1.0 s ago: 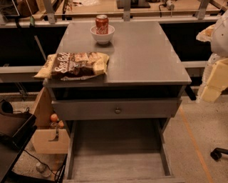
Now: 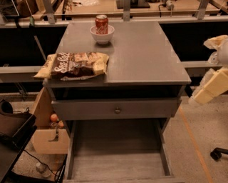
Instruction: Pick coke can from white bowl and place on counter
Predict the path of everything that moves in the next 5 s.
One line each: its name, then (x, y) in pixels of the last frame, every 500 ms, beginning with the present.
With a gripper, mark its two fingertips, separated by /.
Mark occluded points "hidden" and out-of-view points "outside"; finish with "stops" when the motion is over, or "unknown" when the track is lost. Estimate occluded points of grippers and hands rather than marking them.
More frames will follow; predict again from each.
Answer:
robot gripper with yellow fingers: (192, 105)/(190, 100) (176, 80)/(175, 76) (161, 51)/(160, 47) (155, 47)/(154, 43) (140, 36)/(140, 32) (127, 18)/(128, 15) (115, 8)/(118, 6) (104, 11)/(107, 9) (99, 15)/(102, 13) (95, 16)/(99, 14) (92, 19)/(96, 17)

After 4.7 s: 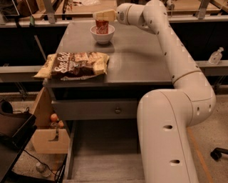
red coke can: (102, 27) (102, 27) (102, 27) (102, 27) (102, 27) (101, 25) (110, 16) (123, 9) (136, 13) (141, 24) (142, 36)
robot gripper with yellow fingers: (94, 16)/(97, 14) (91, 21)/(96, 18) (90, 23)/(95, 20) (90, 23)/(95, 21) (91, 23)/(94, 20) (91, 19)/(95, 17) (100, 9)/(104, 8) (114, 1)/(116, 1) (125, 5)/(128, 4) (131, 17)/(133, 15) (133, 29)/(135, 27)

